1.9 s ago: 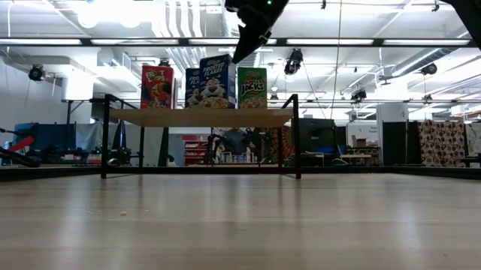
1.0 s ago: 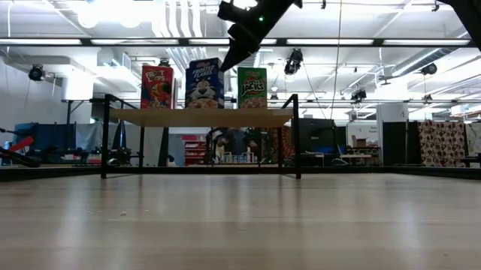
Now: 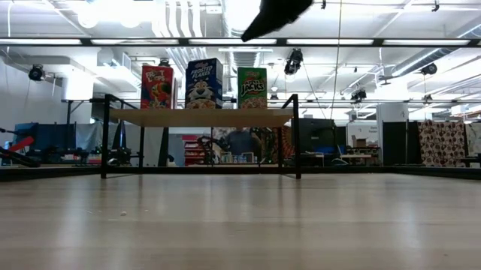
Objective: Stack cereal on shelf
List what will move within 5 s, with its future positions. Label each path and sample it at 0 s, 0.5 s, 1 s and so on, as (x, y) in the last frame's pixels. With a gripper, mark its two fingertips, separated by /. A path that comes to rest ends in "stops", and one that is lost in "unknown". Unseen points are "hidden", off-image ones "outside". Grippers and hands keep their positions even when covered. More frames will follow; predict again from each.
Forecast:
robot's left gripper: outside outside outside (213, 13)/(214, 14) (217, 30)/(215, 32) (216, 48)/(213, 49) (215, 61)/(211, 62) (213, 62)/(212, 61) (212, 59)/(215, 55) (196, 54)/(197, 53) (185, 59)/(185, 59)
robot's right gripper: (238, 43)/(238, 43) (269, 33)/(269, 33) (298, 19)/(298, 19) outside outside outside stops

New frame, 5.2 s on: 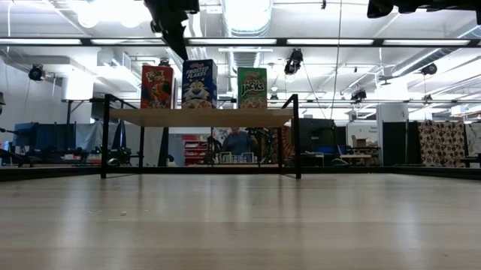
robot's left gripper: (186, 60)/(186, 60) (187, 64)/(187, 64) (183, 61)/(183, 61) (186, 39)/(186, 39) (167, 44)/(167, 44) (167, 52)/(167, 52) (176, 65)/(176, 65) (175, 71)/(175, 71) (180, 76)/(180, 76) (183, 73)/(183, 73) (184, 72)/(184, 72)
robot's right gripper: outside outside outside outside (286, 13)/(286, 13) (248, 31)/(248, 31) (230, 59)/(230, 59) (223, 66)/(223, 66) (222, 67)/(222, 67) (221, 66)/(221, 66) (217, 69)/(217, 69)

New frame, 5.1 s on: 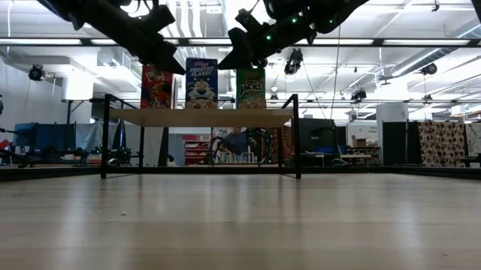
robot's left gripper: (184, 71)/(184, 71) (181, 69)/(181, 69) (180, 72)/(180, 72) (178, 70)/(178, 70) (181, 59)/(181, 59) (180, 49)/(180, 49) (178, 53)/(178, 53) stops
robot's right gripper: (217, 69)/(217, 69) (216, 68)/(216, 68) (217, 70)/(217, 70) (222, 63)/(222, 63) (233, 47)/(233, 47) (251, 48)/(251, 48) (243, 57)/(244, 58) (249, 65)/(247, 66) (246, 75)/(244, 76) (249, 72)/(249, 75) (252, 74)/(255, 77)

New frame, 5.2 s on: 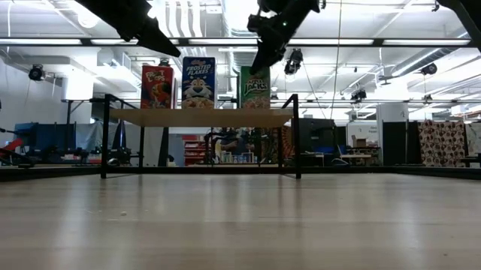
robot's left gripper: (178, 53)/(178, 53) (178, 53)/(178, 53) (178, 53)/(178, 53) (178, 53)/(178, 53) (178, 53)/(178, 53) (178, 53)/(178, 53) outside outside outside outside outside
robot's right gripper: (252, 75)/(254, 77) (250, 75)/(254, 76) (248, 73)/(252, 75) (247, 76)/(251, 77) (247, 76)/(252, 77) (248, 59)/(253, 62) (259, 3)/(259, 19) outside outside/(287, 5) outside outside

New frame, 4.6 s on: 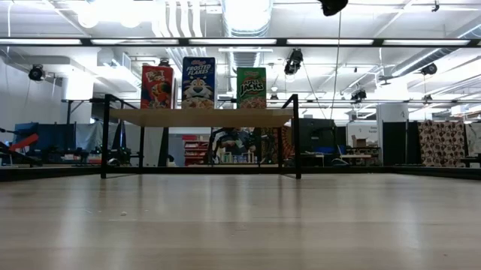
red Froot Loops box: hidden hidden hidden hidden hidden hidden (32, 43) (119, 48) (152, 49) (154, 56) (150, 68)
robot's left gripper: outside outside outside outside outside outside outside (133, 23)/(123, 15) (157, 26)/(150, 22) (150, 35)/(145, 33) (150, 49)/(146, 47)
robot's right gripper: outside outside outside outside outside outside outside/(299, 3) outside/(302, 9) stops

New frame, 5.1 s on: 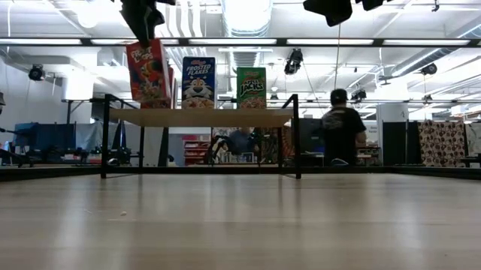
red Froot Loops box: (149, 70) (149, 74) (150, 78) (150, 80) stops
robot's left gripper: (151, 51)/(146, 48) (153, 57)/(149, 56) (154, 60)/(150, 58) (155, 61)/(150, 59) (155, 62)/(150, 60) (155, 60)/(149, 59) (159, 39)/(155, 35) outside outside outside outside
robot's right gripper: outside/(301, 8) outside/(301, 8) outside/(301, 8) outside/(301, 8) outside/(301, 8) outside/(301, 8) outside/(301, 8) outside/(300, 6) (309, 1)/(302, 28) (327, 14)/(329, 47) (416, 41)/(419, 65)

